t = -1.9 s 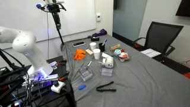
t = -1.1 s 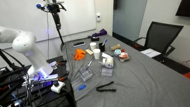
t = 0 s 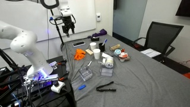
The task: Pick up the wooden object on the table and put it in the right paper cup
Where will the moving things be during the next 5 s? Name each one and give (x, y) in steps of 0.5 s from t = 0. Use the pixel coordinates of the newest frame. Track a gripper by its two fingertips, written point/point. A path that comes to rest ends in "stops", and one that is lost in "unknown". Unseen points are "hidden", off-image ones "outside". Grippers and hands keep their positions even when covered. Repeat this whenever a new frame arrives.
gripper: (69, 37)/(74, 33) (76, 41)/(82, 37) (82, 42)/(88, 38) (83, 42)/(89, 39) (83, 42)/(90, 39) (84, 45)/(90, 42) (86, 48)/(93, 46) (88, 51)/(94, 49) (88, 51)/(94, 49) (89, 51)/(95, 49) (88, 55)/(94, 53)

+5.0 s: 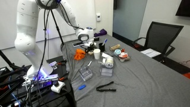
gripper: (88, 55)/(94, 53) (89, 54)/(95, 53) (89, 54)/(95, 53) (88, 55)/(94, 53) (90, 55)/(93, 54) (90, 55)/(93, 54) (90, 55)/(93, 54) (90, 55)/(93, 54) (89, 54)/(93, 52) (88, 51)/(92, 50) (88, 51)/(91, 49)

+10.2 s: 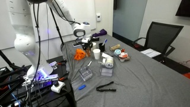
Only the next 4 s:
wooden block: (88, 52) (88, 52) (88, 50) (89, 46) (91, 42) (94, 41) (96, 45) (96, 47) (97, 52)
gripper: (86, 52)/(90, 51) (86, 52)/(90, 51) (87, 50)/(91, 49) (87, 46)/(91, 44) (89, 41)/(93, 39) (92, 41)/(96, 40) (94, 44)/(98, 44) (94, 46)/(99, 46) (94, 49)/(99, 48)

